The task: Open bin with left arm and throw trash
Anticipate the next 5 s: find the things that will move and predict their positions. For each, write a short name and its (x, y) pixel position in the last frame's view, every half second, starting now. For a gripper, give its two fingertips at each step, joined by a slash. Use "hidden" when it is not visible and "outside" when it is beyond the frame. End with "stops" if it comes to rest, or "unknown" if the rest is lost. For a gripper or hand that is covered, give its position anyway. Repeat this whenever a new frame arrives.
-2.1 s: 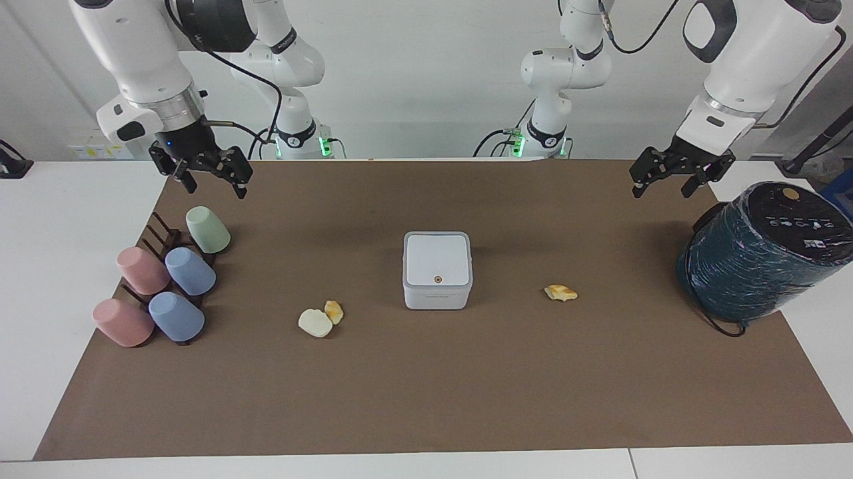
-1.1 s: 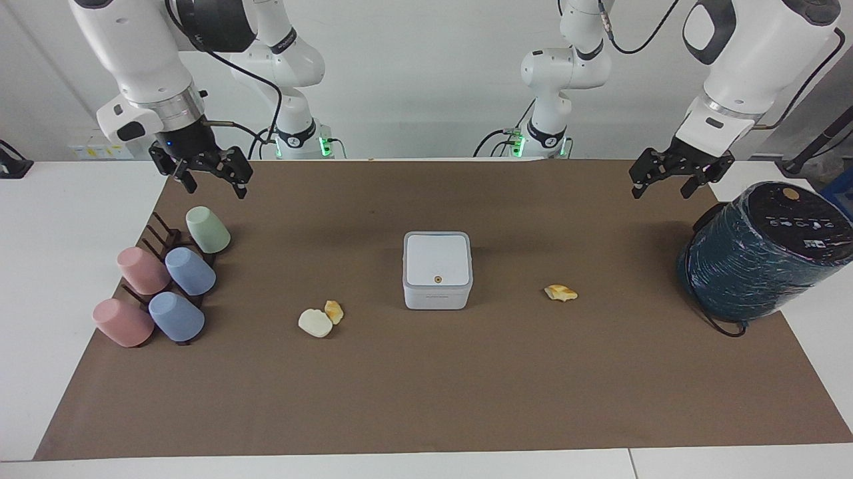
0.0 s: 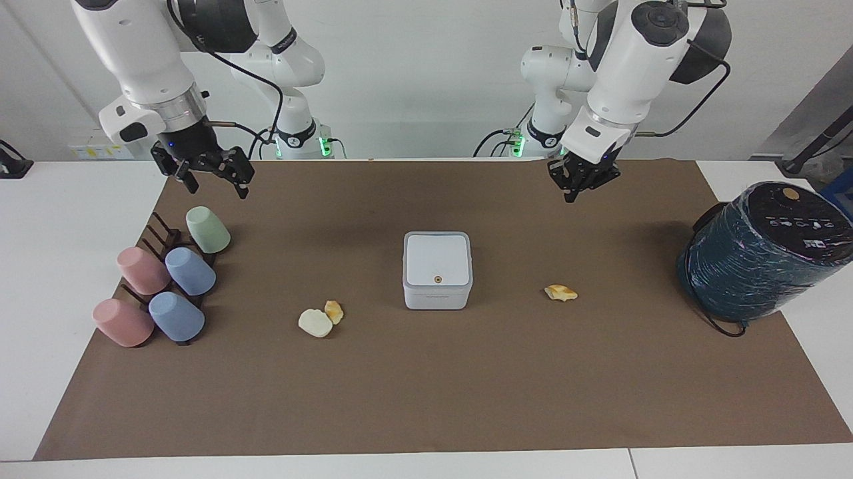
white bin lid: (437, 258) (437, 258) (437, 258) (437, 258) (437, 258) (437, 248) (438, 229) stops
robot's left gripper: (570, 199)/(571, 199) (507, 226)/(508, 226) (476, 256)/(477, 255) (449, 271)/(449, 271) (435, 275)/(436, 275) (444, 267)/(444, 267) (524, 250)/(524, 250) (595, 243)/(603, 242) (611, 250)/(655, 249) (602, 277)/(643, 277) (584, 291)/(619, 290)
robot's right gripper: (197, 190)/(243, 195) (195, 193)/(242, 197) (196, 193)/(243, 197) (196, 193)/(243, 197) (197, 195)/(243, 200) (196, 200)/(243, 204) (213, 219)/(259, 221) (226, 265)/(270, 267) (255, 312)/(298, 306) (286, 329)/(322, 318) (309, 333)/(320, 330)

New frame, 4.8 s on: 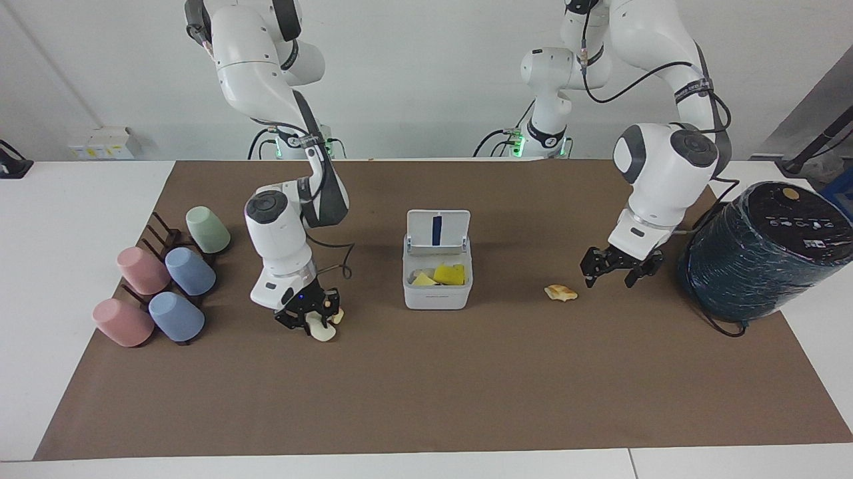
off-white food scrap: (319, 326) (320, 326) (376, 293) (420, 272) (430, 278) stops
small yellow food scrap: (333, 311) (333, 311) (333, 311) (333, 311) (333, 311) (333, 311) (333, 311) (333, 311) (332, 312) (333, 314) (366, 303)
golden oblong food scrap: (561, 293) (561, 293) (561, 293) (561, 290) (561, 287) (561, 278) (514, 263) (465, 254) (454, 261) stops
robot's left gripper: (591, 286)/(627, 286) (564, 299)/(596, 300) (544, 296)/(574, 299) (546, 295)/(568, 296) (556, 294)/(560, 295) (567, 287)/(571, 287) (513, 270)/(517, 270) (454, 257)/(457, 257) (442, 255)/(470, 251) (512, 241)/(546, 233) (629, 211)/(666, 208)
robot's right gripper: (308, 333)/(325, 327) (314, 327)/(320, 326) (369, 293)/(374, 292) (412, 273)/(417, 271) (417, 266)/(436, 258) (390, 274)/(429, 260) (331, 300)/(372, 289) (312, 316)/(350, 301) (314, 320)/(345, 307) (328, 320)/(333, 317) (368, 305)/(370, 305)

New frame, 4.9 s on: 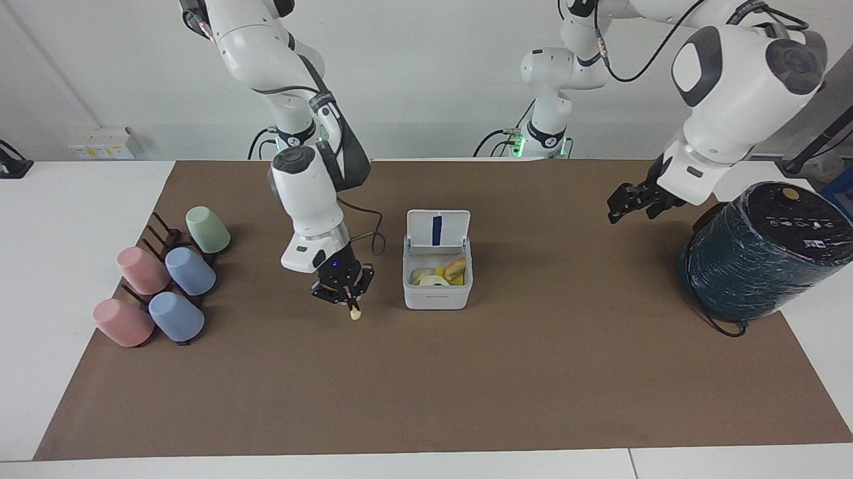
small yellow food scrap: (353, 309) (420, 278) (435, 263) (439, 268) stops
robot's left gripper: (615, 219)/(650, 215) (639, 199)/(678, 198) (631, 204)/(674, 203) (632, 203)/(676, 203) stops
robot's right gripper: (355, 310)/(357, 309) (419, 281)/(421, 280) (429, 266)/(439, 262) (416, 264)/(448, 255) (370, 263)/(413, 255) (300, 228)/(348, 228) (239, 222)/(288, 227) (170, 191)/(220, 196) (170, 168)/(219, 172) (180, 167)/(228, 172) (194, 170)/(242, 174)

